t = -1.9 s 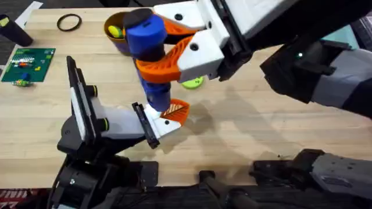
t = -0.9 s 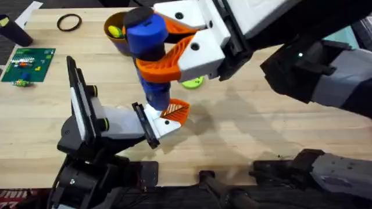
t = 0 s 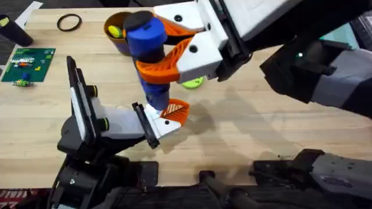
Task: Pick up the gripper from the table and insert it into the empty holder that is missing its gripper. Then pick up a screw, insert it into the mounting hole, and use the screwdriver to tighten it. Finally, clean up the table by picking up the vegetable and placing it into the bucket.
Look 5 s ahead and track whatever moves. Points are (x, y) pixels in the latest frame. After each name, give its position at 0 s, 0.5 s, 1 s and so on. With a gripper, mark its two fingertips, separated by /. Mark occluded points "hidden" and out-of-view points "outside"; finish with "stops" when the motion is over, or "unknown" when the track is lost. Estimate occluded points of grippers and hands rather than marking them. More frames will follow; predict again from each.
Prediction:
blue electric screwdriver: (150, 59) (148, 61) (147, 63) (145, 63) (146, 62) (145, 61) (148, 59) (146, 59) (144, 60) (144, 50) (145, 34)
right gripper: (136, 64)/(139, 43) (134, 67)/(137, 45) (133, 69)/(135, 48) (131, 71)/(134, 49) (131, 70)/(133, 48) (131, 68)/(133, 47) (133, 62)/(136, 41) (131, 63)/(134, 42) (129, 64)/(132, 43) (129, 50)/(131, 33) (130, 25)/(133, 17)

